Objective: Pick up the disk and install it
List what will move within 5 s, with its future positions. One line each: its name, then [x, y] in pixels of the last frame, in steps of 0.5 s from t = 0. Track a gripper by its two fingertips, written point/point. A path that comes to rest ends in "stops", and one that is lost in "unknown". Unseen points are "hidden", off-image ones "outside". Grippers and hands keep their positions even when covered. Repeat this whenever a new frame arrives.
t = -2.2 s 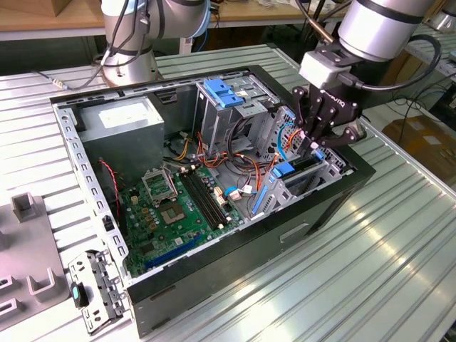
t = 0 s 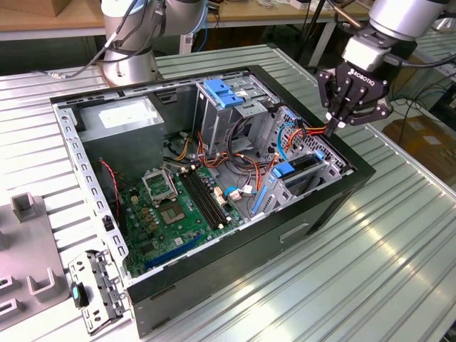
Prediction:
gripper: [328, 133]/[328, 133] [329, 133]/[329, 133] [329, 132]/[330, 132] [327, 127]/[327, 127] [324, 123]/[327, 125] [322, 122]/[329, 126] [323, 123]/[330, 126] stops

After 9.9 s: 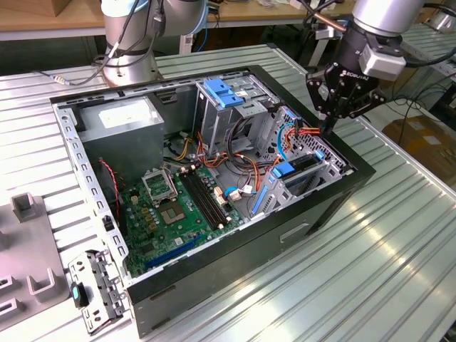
black SATA power connector: [323, 133] [322, 133] [322, 133] [321, 133] [321, 134] [320, 134] [320, 134] [318, 135] [315, 137] [313, 139] [309, 141]
gripper: [322, 130]/[325, 130] [320, 130]/[324, 131] [320, 131]/[323, 132] [320, 131]/[323, 132] [320, 131]/[323, 132] [319, 131]/[323, 132] [319, 131]/[322, 133] [317, 132]/[320, 134] [315, 133]/[318, 135] [314, 135]/[316, 137] [310, 138]/[313, 140]

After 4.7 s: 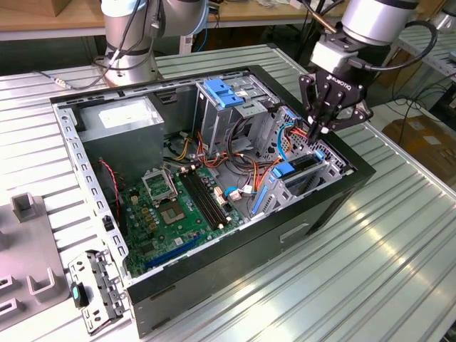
black SATA power connector: [311, 140] [308, 142] [306, 143] [307, 146] [309, 150] [307, 151] stops
gripper: [311, 137]/[314, 139] [309, 139]/[311, 141] [307, 140]/[310, 142] [308, 142]/[311, 144] [310, 146]/[312, 148] [308, 147]/[310, 149] stops

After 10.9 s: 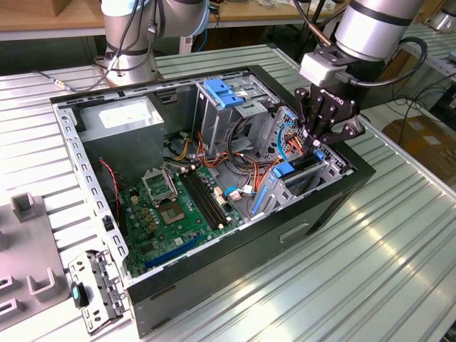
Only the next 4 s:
gripper: [306, 151]/[306, 151] [303, 152]/[304, 152] [307, 146]/[307, 147] [311, 138]/[312, 139] [311, 137]/[312, 137] [310, 129]/[310, 129] [303, 121]/[304, 121] [300, 116]/[300, 117] [299, 118]/[300, 118]

